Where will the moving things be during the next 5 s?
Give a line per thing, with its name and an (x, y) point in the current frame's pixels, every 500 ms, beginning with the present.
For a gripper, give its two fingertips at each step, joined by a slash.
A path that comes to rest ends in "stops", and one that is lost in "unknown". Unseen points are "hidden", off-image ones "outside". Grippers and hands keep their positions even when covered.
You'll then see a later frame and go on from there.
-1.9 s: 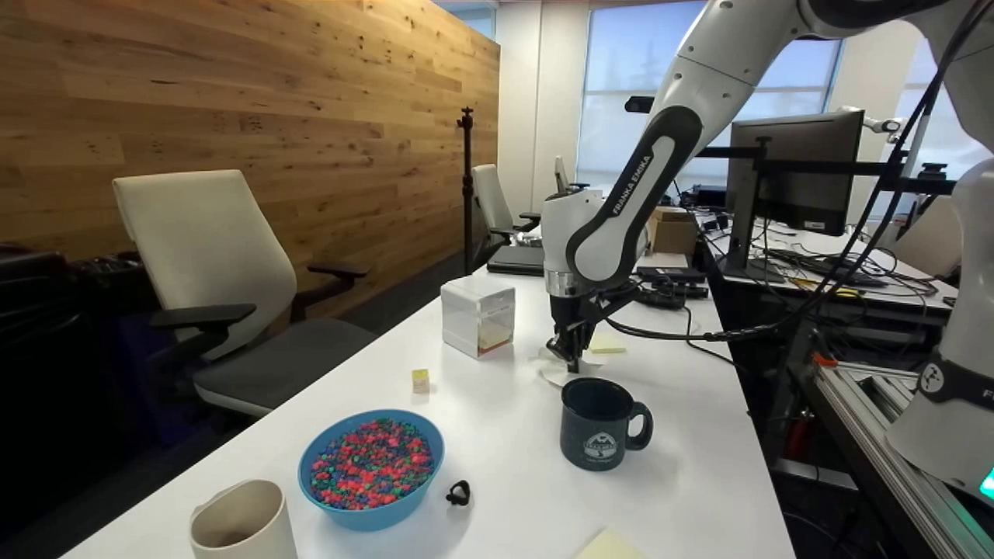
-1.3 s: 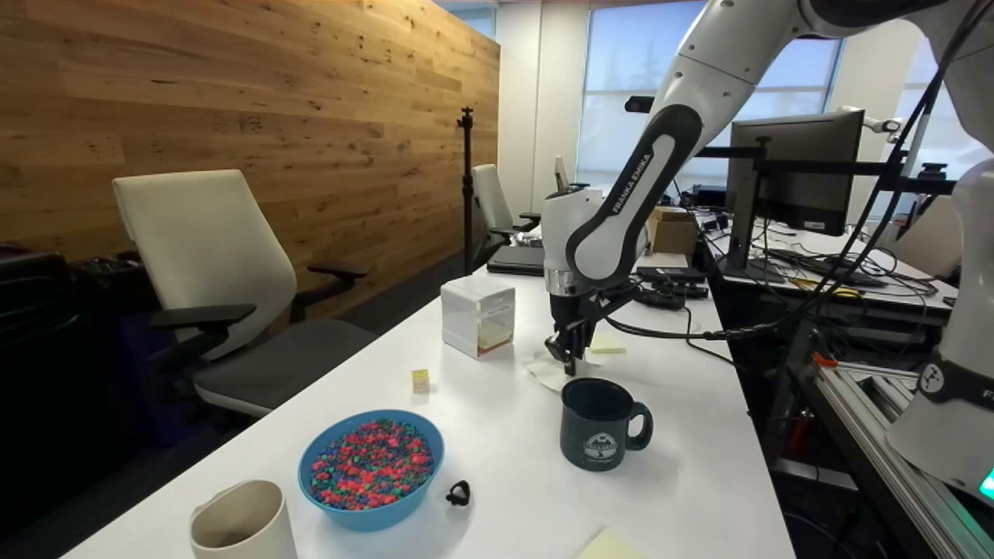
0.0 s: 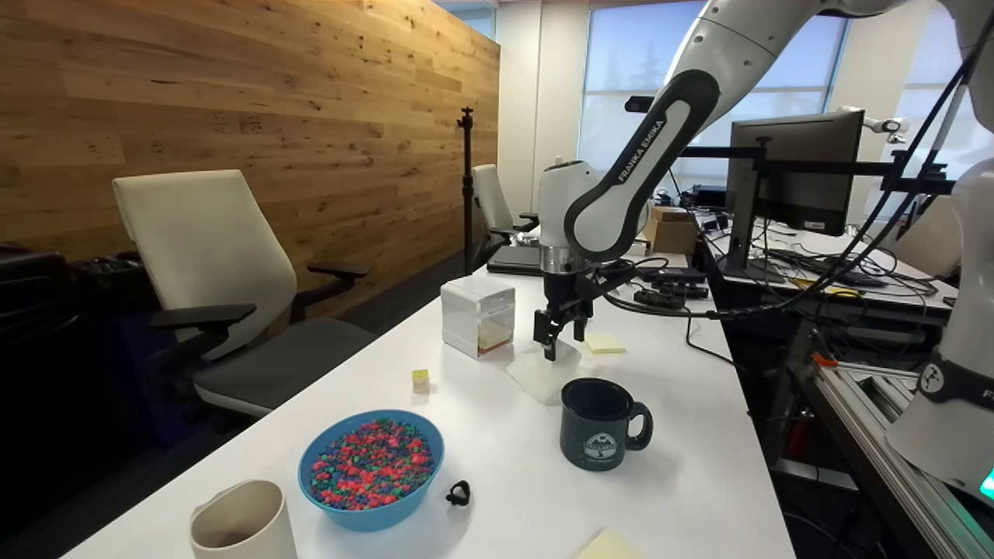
white paper napkin: (545, 371) (547, 363) (555, 362) (556, 362) (558, 357) (557, 344) (554, 337) (558, 342) stops
gripper: (578, 340)/(551, 357) (580, 330)/(553, 346) (584, 327)/(557, 344) (585, 327)/(558, 343) (586, 323)/(560, 340) (581, 305)/(562, 321) (574, 295)/(558, 311) (578, 304)/(563, 319) (575, 312)/(569, 318) (574, 313)/(572, 315) (579, 304)/(567, 315)

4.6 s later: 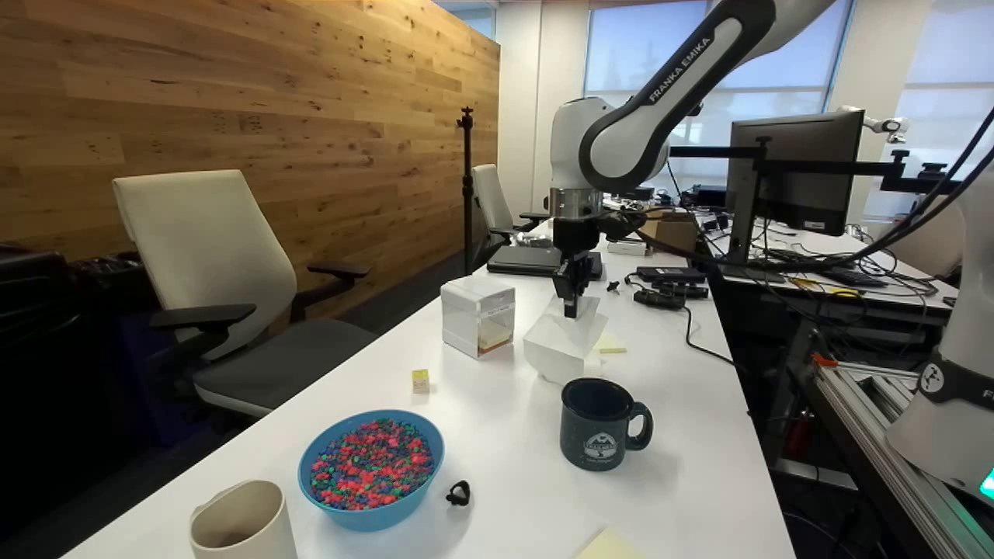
white paper napkin: (564, 339) (562, 337) (548, 323) (541, 304) (553, 339) (551, 358) (550, 377) (551, 382) (553, 377) (553, 367) (552, 359)
gripper: (575, 312)/(571, 315) (580, 302)/(566, 314) (575, 288)/(551, 299) (571, 268)/(545, 276) (581, 303)/(555, 317) (590, 336)/(565, 353) (586, 349)/(560, 366) (581, 361)/(557, 378) (570, 370)/(560, 377) (561, 367)/(561, 367) (562, 354)/(562, 354)

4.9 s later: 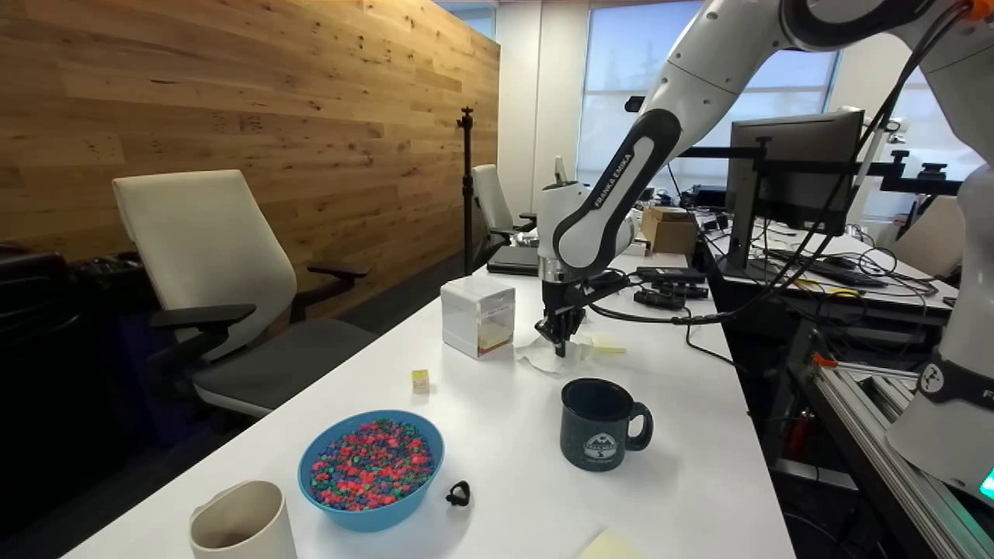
white paper napkin: (553, 357) (543, 372) (533, 387) (536, 375) (543, 358) (541, 362) (531, 377) (522, 376) (511, 364) (510, 353) (516, 362)
gripper: (562, 353)/(561, 353) (554, 366)/(554, 366) (542, 384)/(541, 384) (543, 378)/(543, 378) (554, 351)/(554, 351) (552, 356)/(552, 357) (541, 375)/(541, 376) (540, 368)/(533, 372) (541, 339)/(518, 350) (545, 324)/(514, 337) (558, 321)/(529, 336)

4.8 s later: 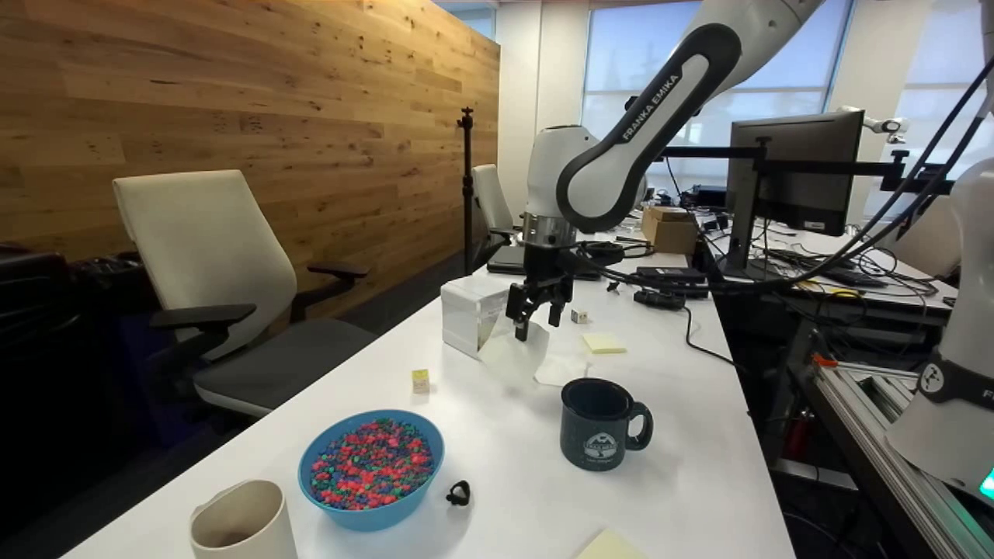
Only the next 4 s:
white paper napkin: (514, 353) (519, 377) (523, 398) stops
gripper: (552, 324)/(522, 338) (561, 312)/(533, 327) (565, 312)/(537, 328) (567, 322)/(541, 341) (575, 322)/(551, 342) stops

